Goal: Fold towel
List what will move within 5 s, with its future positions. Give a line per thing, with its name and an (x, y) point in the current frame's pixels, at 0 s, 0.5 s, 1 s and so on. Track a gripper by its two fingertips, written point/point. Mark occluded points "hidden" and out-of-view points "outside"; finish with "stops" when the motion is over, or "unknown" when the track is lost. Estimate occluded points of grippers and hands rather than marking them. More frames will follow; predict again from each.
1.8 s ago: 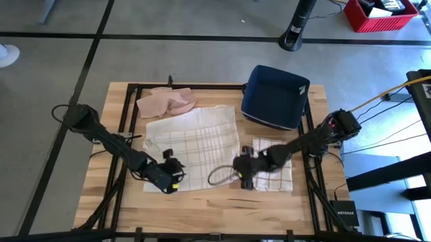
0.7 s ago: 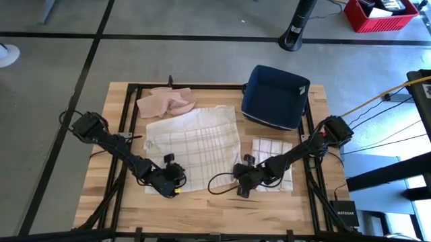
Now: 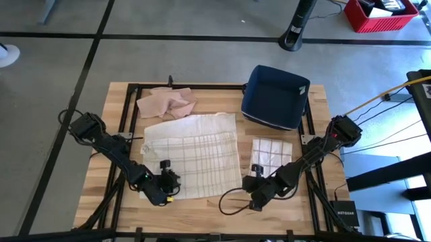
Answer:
large cream checked towel: (191, 157) (189, 160) (194, 170) (197, 177) stops
robot's left gripper: (178, 179)/(178, 185) (170, 179)/(171, 185) (171, 188)/(171, 195) (169, 165)/(170, 172) (162, 145)/(163, 151) (159, 149)/(160, 154) (160, 152)/(160, 153) stops
robot's right gripper: (244, 189)/(244, 189) (225, 176)/(226, 169) (231, 195)/(231, 188) (226, 189)/(226, 181) (219, 181)/(220, 173) (227, 172)/(227, 164) (248, 159)/(250, 153) (244, 162)/(245, 156) (246, 166)/(247, 160) (244, 165)/(245, 164) (244, 164)/(244, 163)

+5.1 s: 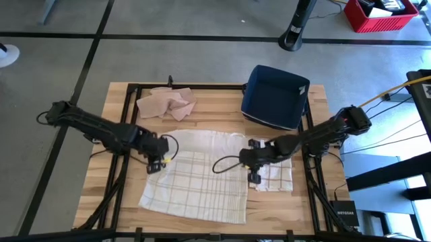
large cream checked towel: (197, 176) (198, 175) (198, 177) (197, 182) (197, 185) (197, 187) (198, 185) (199, 179) (199, 176) (199, 174) (200, 172)
robot's left gripper: (161, 159)/(161, 159) (157, 196)/(157, 196) (155, 220)/(155, 220) outside outside outside (153, 223)/(153, 223) (163, 169)/(163, 169) (158, 154)/(158, 154) (154, 143)/(154, 143) (158, 140)/(160, 142)
robot's right gripper: (243, 166)/(243, 166) (240, 192)/(240, 192) (246, 214)/(246, 214) (252, 227)/(252, 227) (249, 225)/(249, 225) (251, 232)/(251, 232) (249, 205)/(249, 204) (244, 167)/(244, 167) (246, 149)/(246, 149) (246, 142)/(246, 142) (247, 138)/(249, 135)

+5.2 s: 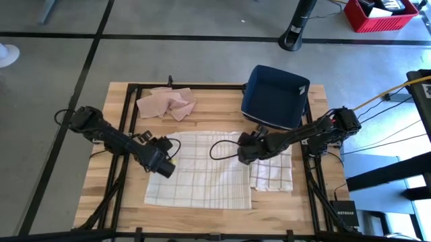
large cream checked towel: (200, 171) (203, 177) (205, 183) (207, 186) (207, 186) (207, 186) (207, 186) (207, 186) (207, 186) (205, 185) (201, 182)
robot's left gripper: (159, 142)/(163, 147) (173, 169)/(175, 174) (173, 175)/(173, 180) (163, 135)/(166, 139) (177, 159)/(177, 164) (176, 163)/(177, 167) (170, 151)/(172, 155) (157, 150)/(160, 153) (161, 144)/(164, 148) (153, 142)/(156, 146) (161, 146)/(163, 151)
robot's right gripper: (244, 144)/(248, 138) (227, 167)/(230, 158) (230, 180)/(230, 170) (220, 171)/(223, 161) stops

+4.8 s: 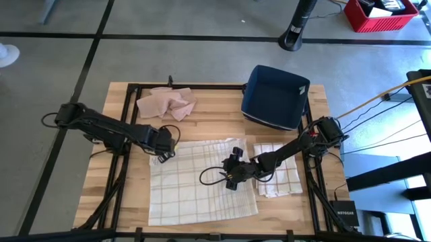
large cream checked towel: (201, 182) (201, 182) (201, 182) (201, 183) (201, 184) (201, 181) (200, 175) (198, 166) (197, 161) (198, 162) (200, 164)
robot's left gripper: (160, 142)/(163, 147) (156, 150)/(158, 155) (157, 154)/(159, 158) (158, 155)/(158, 158) (159, 157)/(160, 158) (155, 154)/(156, 155) (155, 149)/(156, 150) (155, 134)/(155, 135) (159, 128)/(161, 130) (163, 142)/(167, 147) (160, 163)/(162, 168)
robot's right gripper: (220, 172)/(222, 162) (227, 158)/(229, 148) (238, 148)/(239, 139) (240, 148)/(240, 142) (241, 147)/(241, 145) (242, 146)/(242, 145) (242, 139)/(242, 139) (240, 129)/(240, 129) (239, 127)/(240, 123) (231, 151)/(232, 142) (238, 168)/(238, 160)

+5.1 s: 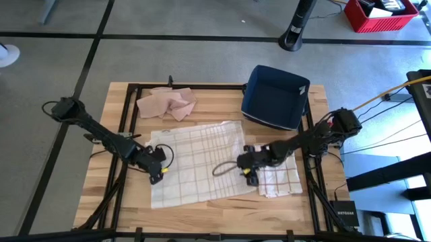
large cream checked towel: (200, 164) (198, 167) (196, 170) (196, 173) (200, 178) stops
robot's left gripper: (160, 167)/(162, 172) (157, 176)/(158, 181) (158, 170)/(159, 175) (160, 160)/(162, 165) (168, 163)/(169, 169) (167, 170)/(168, 176) (161, 181)/(161, 190) (160, 176)/(160, 185) stops
robot's right gripper: (240, 174)/(239, 165) (245, 189)/(244, 181) (239, 184)/(238, 177) (232, 166)/(231, 159) (237, 172)/(237, 165) (233, 172)/(233, 160) (233, 172)/(233, 159) (238, 177)/(237, 164) (242, 180)/(240, 167) stops

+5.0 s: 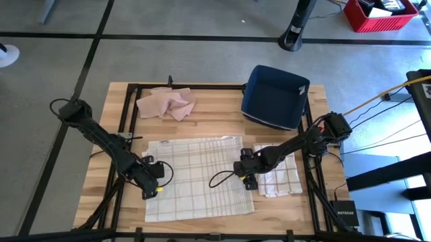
large cream checked towel: (197, 179) (197, 179) (197, 179) (197, 180) (197, 178) (197, 177) (197, 176) (197, 175) (197, 163) (198, 145) (197, 122)
robot's left gripper: (157, 177)/(157, 186) (157, 179)/(158, 187) (157, 180)/(157, 189) (155, 180)/(156, 188) (155, 180)/(155, 181) (155, 176)/(156, 181) (155, 173)/(156, 182) (155, 173)/(155, 178) (154, 162)/(154, 162) (155, 131)/(155, 131) (156, 115)/(156, 115)
robot's right gripper: (243, 178)/(242, 165) (243, 178)/(242, 165) (240, 178)/(238, 166) (242, 178)/(240, 167) (241, 172)/(241, 171) (242, 173)/(241, 169) (242, 173)/(241, 170) (241, 172)/(241, 170) (241, 166)/(241, 165) (244, 135)/(244, 135) (245, 115)/(245, 115)

